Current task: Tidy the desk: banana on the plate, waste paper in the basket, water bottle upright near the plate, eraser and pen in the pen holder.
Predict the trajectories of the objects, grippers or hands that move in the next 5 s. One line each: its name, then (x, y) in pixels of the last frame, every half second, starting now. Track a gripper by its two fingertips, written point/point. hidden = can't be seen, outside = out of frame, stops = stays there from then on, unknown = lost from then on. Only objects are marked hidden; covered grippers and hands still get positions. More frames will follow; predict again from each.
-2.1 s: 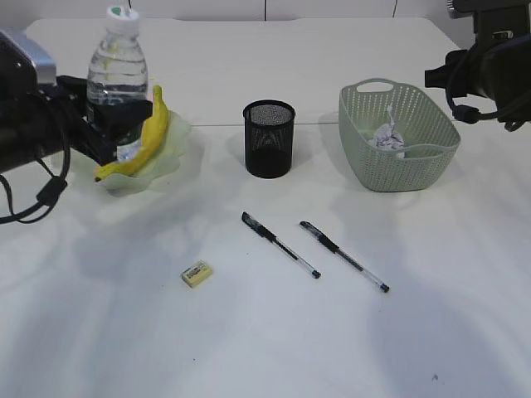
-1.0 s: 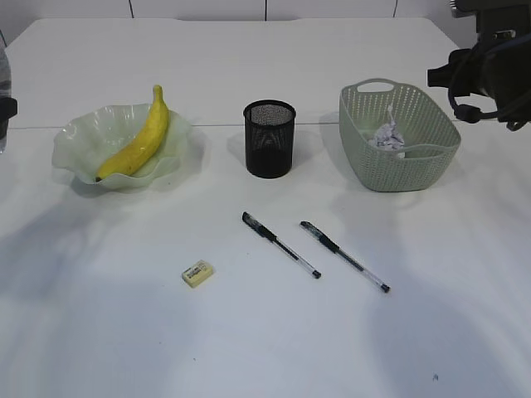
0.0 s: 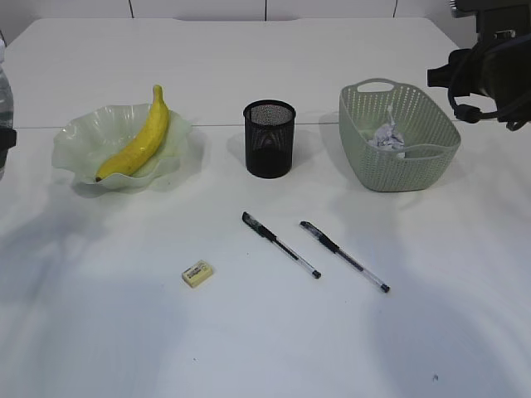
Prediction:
clear water bottle with green label: (3, 118) (5, 140) (7, 162) (17, 170) (26, 170) (27, 168) (29, 167) (29, 167) (28, 167) (27, 166) (23, 166)
robot's left gripper: outside/(6, 135) (3, 152)/(18, 167) (6, 164)/(22, 176) (18, 176)/(35, 187) (35, 170)/(51, 180) (40, 173)/(56, 182) (44, 175)/(60, 184) (44, 175)/(60, 184) (43, 174)/(58, 182) (38, 171)/(56, 179) (34, 170)/(53, 177)

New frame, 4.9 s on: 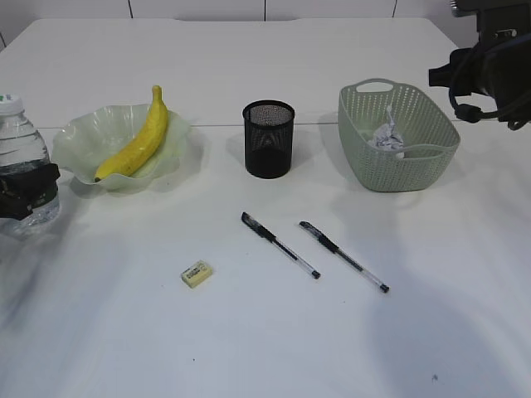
robot's left gripper: (34, 170)/(53, 178) (31, 168)/(50, 175) (29, 171)/(49, 177) (29, 180)/(52, 186) (28, 193)/(54, 198) (30, 176)/(58, 181) (20, 146)/(49, 151) (5, 109)/(35, 116) outside/(20, 85) outside outside
robot's right gripper: (463, 73)/(503, 67) (463, 73)/(503, 67) (464, 72)/(504, 66) (464, 71)/(504, 64) (464, 70)/(504, 63) (465, 69)/(505, 62) (465, 69)/(505, 62) (465, 69)/(505, 62) (494, 58)/outside (498, 65)/outside (493, 53)/outside

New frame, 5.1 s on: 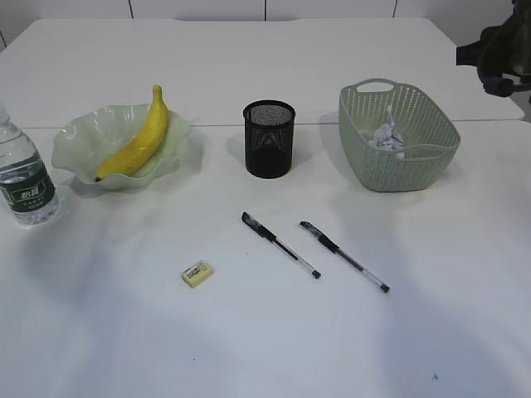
robot's right gripper: (496, 57)/outside (488, 48)/outside (437, 17)/(485, 8) (371, 49)/(415, 34) (286, 71)/(329, 51) (259, 133)/(298, 109) (210, 157)/(251, 138) (235, 153)/(275, 131) (274, 147)/(313, 124) (284, 178)/(322, 152) (252, 180)/(291, 154)

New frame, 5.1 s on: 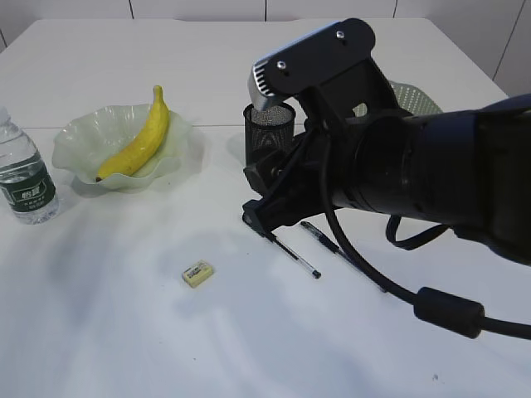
robot's right gripper: (252, 180)/(291, 154) (252, 180)/(291, 154) (252, 180)/(291, 154) (252, 180)/(291, 154) (252, 180)/(291, 154) (252, 180)/(291, 154) (283, 172)/(323, 148) (284, 169)/(325, 147) (278, 218)/(314, 194) (278, 226)/(312, 198) (279, 241)/(310, 213)

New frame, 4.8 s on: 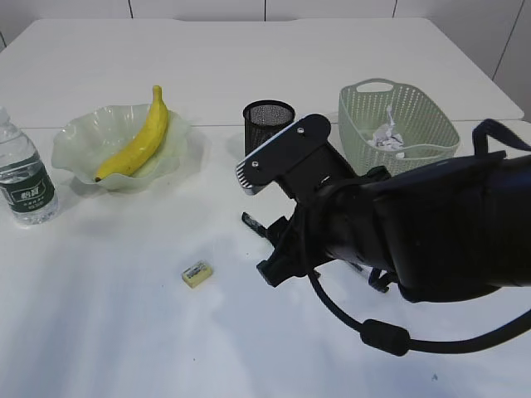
robot's right gripper: (278, 238)/(310, 210) (279, 243)/(310, 216) (275, 245)/(307, 218) (253, 254)/(285, 226) (250, 256)/(281, 227) (232, 250)/(260, 222) (225, 252)/(251, 229) (224, 251)/(251, 230) (230, 245)/(258, 224) (248, 248)/(276, 225) (251, 253)/(279, 230)

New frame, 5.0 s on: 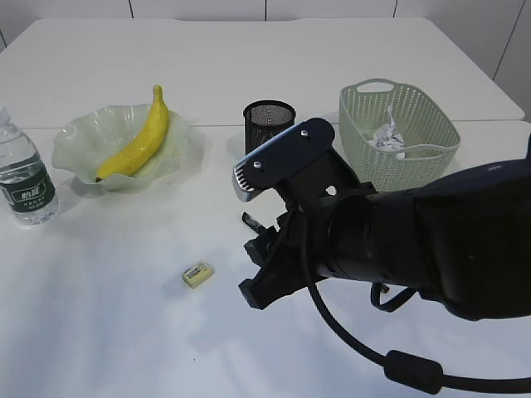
robot's right gripper: (251, 255)/(279, 231) (239, 268)/(263, 242) (216, 242)/(243, 220) (208, 238)/(241, 229) (176, 244)/(211, 245) (156, 230)/(187, 246) (118, 238)/(150, 258) (138, 221)/(167, 246) (205, 236)/(239, 244) (238, 230)/(268, 222) (250, 219)/(271, 203)

